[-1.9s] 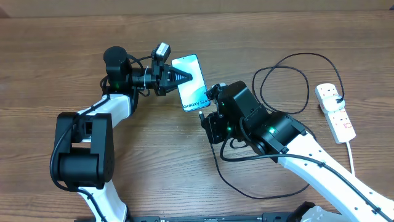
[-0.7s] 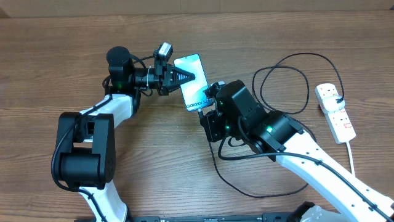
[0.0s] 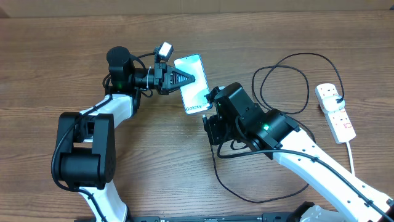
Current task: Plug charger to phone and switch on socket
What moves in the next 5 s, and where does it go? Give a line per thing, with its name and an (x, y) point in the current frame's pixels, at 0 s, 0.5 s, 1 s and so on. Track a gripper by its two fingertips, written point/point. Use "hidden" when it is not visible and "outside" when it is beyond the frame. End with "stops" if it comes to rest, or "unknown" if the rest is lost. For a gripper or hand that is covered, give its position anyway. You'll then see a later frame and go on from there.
black charger cable plug: (204, 120) (203, 119) (202, 118) (202, 116) (201, 114) (200, 112) (201, 113) stops
robot's right gripper: (208, 128)/(208, 128) (205, 130)/(205, 130) (205, 126)/(205, 126) (205, 125)/(205, 125) (204, 123)/(204, 123) (202, 119)/(204, 118) (203, 125)/(212, 122) (202, 120)/(206, 118) (201, 118)/(201, 118) stops

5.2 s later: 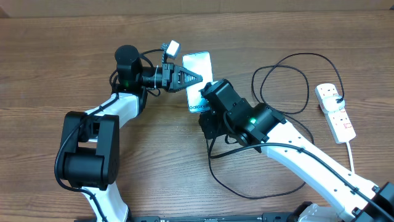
Galaxy smartphone: (199, 82) (222, 73) (230, 100) (192, 113) (175, 121) (173, 126) (176, 130) (173, 126) stops
black charger cable plug: (203, 115) (235, 105) (234, 129) (189, 144) (172, 153) (174, 157) (176, 160) (170, 155) stops
robot's left gripper: (201, 80)/(201, 80) (223, 72)/(223, 72) (230, 97)/(230, 97) (179, 107)/(179, 107) (167, 126)/(167, 126) (171, 124)/(171, 124) (179, 128)/(179, 128) (174, 124)/(174, 124) (174, 123)/(175, 123) (170, 122)/(173, 122) (167, 122)/(174, 122)
robot's right gripper: (203, 123)/(211, 120) (222, 136)/(256, 123) (276, 154)/(314, 148) (248, 137)/(283, 135) (239, 135)/(274, 138) (242, 133)/(276, 141) stops

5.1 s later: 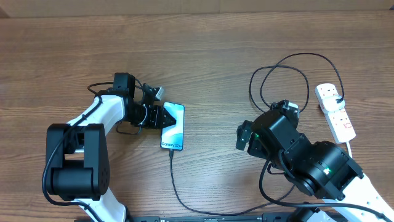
robot's left gripper: (167, 122)/(174, 122) (163, 125)/(171, 124) (159, 123)/(172, 121) (119, 86)/(144, 87) (88, 134)/(121, 134) (81, 146)/(122, 142) (81, 146)/(122, 142) (81, 147)/(122, 142) (82, 150)/(123, 146) stops
robot's right gripper: (242, 133)/(276, 141) (242, 133)/(276, 141) (244, 125)/(261, 130) (323, 133)/(323, 133) (354, 120)/(354, 120) (351, 109)/(351, 109) (350, 108)/(350, 108) (344, 111)/(344, 111) (342, 112)/(342, 112) (342, 112)/(342, 112) (358, 100)/(358, 100)

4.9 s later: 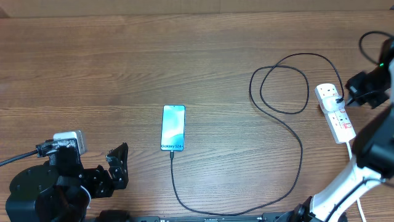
robot's right gripper: (350, 105)/(350, 105) (375, 99)/(380, 106) (364, 127)/(384, 147) (345, 125)/(364, 142) (316, 143)/(350, 153) (313, 140)/(351, 147) (286, 139)/(322, 126) (277, 127)/(310, 116) (289, 123)/(320, 124) stops

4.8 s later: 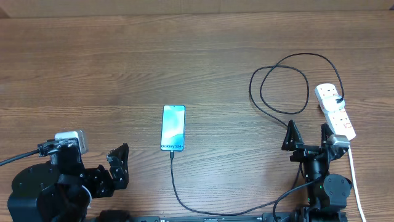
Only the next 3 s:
robot's left gripper: (83, 152)/(124, 148) (86, 157)/(124, 152) (112, 130)/(143, 132) (107, 129)/(140, 131) stops

